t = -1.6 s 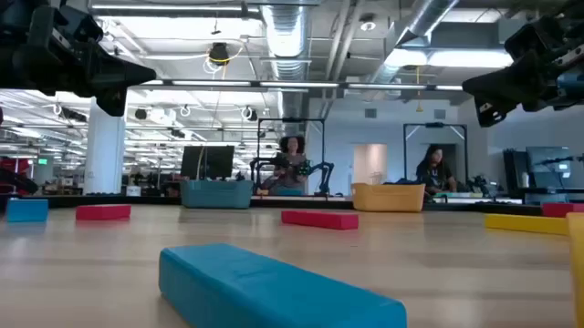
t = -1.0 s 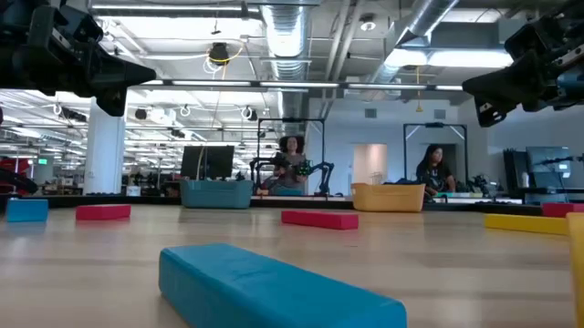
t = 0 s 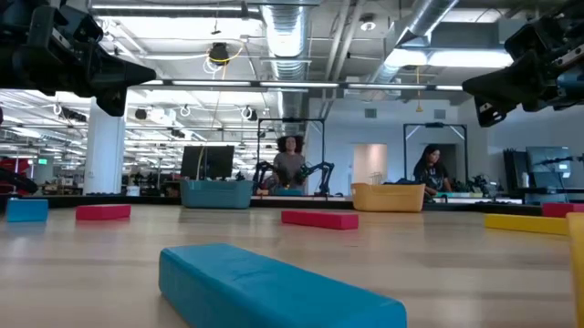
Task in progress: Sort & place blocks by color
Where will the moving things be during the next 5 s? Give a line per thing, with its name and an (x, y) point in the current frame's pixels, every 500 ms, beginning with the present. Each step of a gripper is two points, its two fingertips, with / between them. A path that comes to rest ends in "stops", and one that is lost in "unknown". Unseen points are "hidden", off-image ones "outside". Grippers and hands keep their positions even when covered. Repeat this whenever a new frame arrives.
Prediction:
robot's left gripper: (154, 79)/(154, 79) (154, 79)/(154, 79) (158, 78)/(158, 78) (161, 82)/(161, 82) (151, 32)/(151, 32) (158, 76)/(158, 75) (159, 48)/(159, 40) (152, 86)/(154, 80) (152, 40)/(152, 30) (198, 50)/(199, 35) (160, 140)/(177, 129)
robot's right gripper: (466, 90)/(464, 92) (466, 90)/(464, 92) (466, 90)/(464, 92) (460, 84)/(458, 86) (464, 53)/(462, 56) (444, 86)/(443, 92) (450, 71)/(453, 77) outside outside (397, 20)/(406, 35) (468, 70)/(485, 79)

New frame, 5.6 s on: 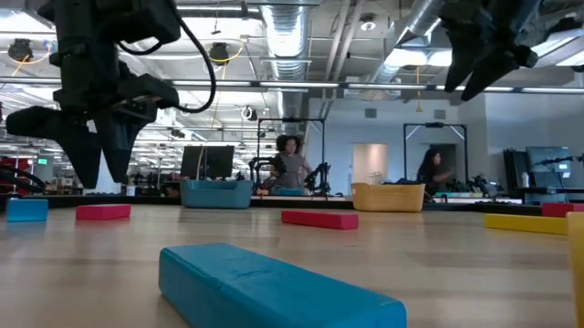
red block: (103, 212) (103, 212) (104, 212) (111, 212) (152, 177) (212, 119) (227, 118) (215, 152) (214, 172) hidden hidden
robot's left gripper: (92, 186)/(117, 182) (105, 185)/(132, 184) (81, 220)/(118, 227) (98, 225)/(110, 227) (163, 183)/(171, 184) (234, 109)/(244, 106) (224, 119)/(231, 119) (214, 152)/(220, 153) (208, 181)/(213, 183) (207, 183)/(215, 185) (199, 185)/(208, 188)
robot's right gripper: (446, 92)/(464, 100) (457, 84)/(477, 96) (477, 71)/(494, 88) (482, 68)/(498, 86) (470, 69)/(486, 86) (469, 64)/(475, 78) (443, 85)/(456, 97) (423, 105)/(443, 113) (411, 115)/(429, 123) (393, 97)/(410, 107) (390, 93)/(407, 104)

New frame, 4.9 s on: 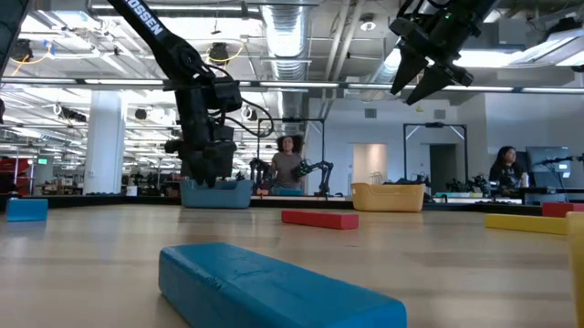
robot's left gripper: (200, 185)/(210, 187) (209, 172)/(219, 173) (227, 140)/(236, 139) (246, 130)/(254, 126) (263, 148)/(271, 142) (290, 131)/(292, 123) (306, 142)/(314, 127) (315, 150)/(309, 147) (322, 132)/(334, 114) (326, 114)/(340, 91) (333, 102)/(349, 80)
robot's right gripper: (391, 94)/(407, 105) (388, 92)/(406, 104) (385, 88)/(403, 102) (388, 77)/(406, 92) (436, 87)/(454, 93) (443, 80)/(456, 88) (456, 66)/(466, 77) outside/(480, 30) (536, 68)/(561, 79) (564, 160)/outside (557, 202)/outside

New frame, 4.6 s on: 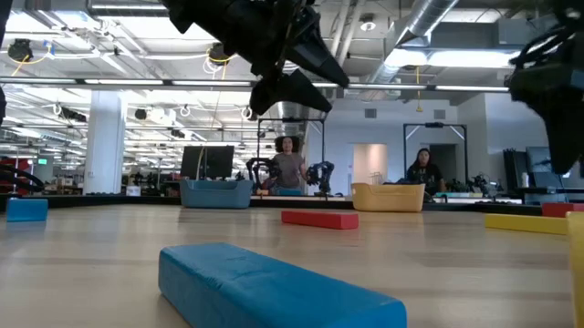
red block: (565, 210) (565, 210) (557, 206) (496, 150) (421, 77) hidden hidden hidden hidden hidden (282, 111)
robot's left gripper: (331, 108)/(346, 85) (333, 102)/(349, 81) (332, 103)/(348, 82) (321, 76)/(336, 50) outside outside outside outside outside outside (287, 110)/(295, 102)
robot's right gripper: (559, 174)/outside (557, 209)/outside (560, 218)/(577, 218) (490, 158)/(502, 164) (390, 9)/(394, 22) outside outside outside outside outside (450, 97)/(460, 104)

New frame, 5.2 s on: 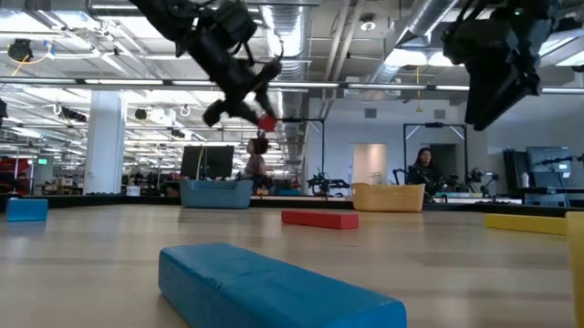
red block: (267, 123) (226, 147) (216, 171) hidden hidden hidden hidden hidden hidden hidden hidden
robot's left gripper: (262, 128)/(271, 123) (216, 148)/(225, 146) (212, 177)/(223, 175) (213, 176)/(226, 175) (264, 161)/(277, 157) (250, 99)/(264, 91) (195, 99)/(213, 91) (190, 93)/(200, 83) (183, 95)/(192, 85) (177, 87)/(184, 75) (180, 88)/(187, 77)
robot's right gripper: (468, 123)/(478, 130) (422, 105)/(434, 116) (410, 109)/(423, 119) (412, 106)/(425, 116) (453, 112)/(463, 122) (351, 48)/(355, 61) (316, 112)/(329, 129) (314, 208)/(340, 212) (328, 213)/(342, 216) (328, 180)/(339, 184) (307, 216)/(341, 213)

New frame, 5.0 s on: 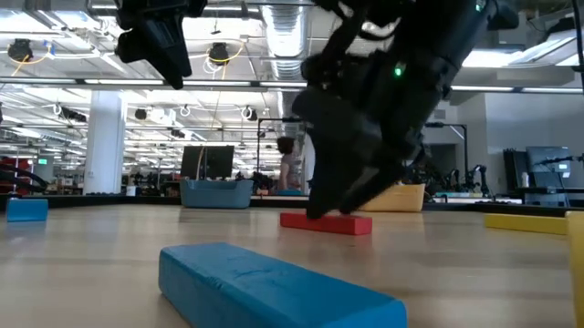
red block: (326, 223) (330, 222) (364, 157) (392, 57) (403, 24) (402, 39) (381, 45) (344, 78) (318, 84) (310, 81) (264, 137)
robot's left gripper: (180, 88)/(187, 77) (177, 89)/(184, 77) (179, 89)/(186, 77) (255, 52)/(263, 30) (284, 37)/(292, 16) (331, 60)/(341, 32) (337, 68)/(346, 41) (328, 74)/(332, 47) (311, 97)/(315, 72) (302, 83)/(303, 81) (273, 126)/(274, 124)
robot's right gripper: (307, 216)/(341, 213) (346, 233)/(359, 230) (373, 159)/(382, 159) (399, 59)/(404, 62) (412, 23)/(415, 25) (415, 45)/(415, 46) (388, 47)/(390, 50) (349, 84)/(353, 85) (323, 88)/(328, 87) (317, 84)/(322, 81) (342, 106)/(355, 104)

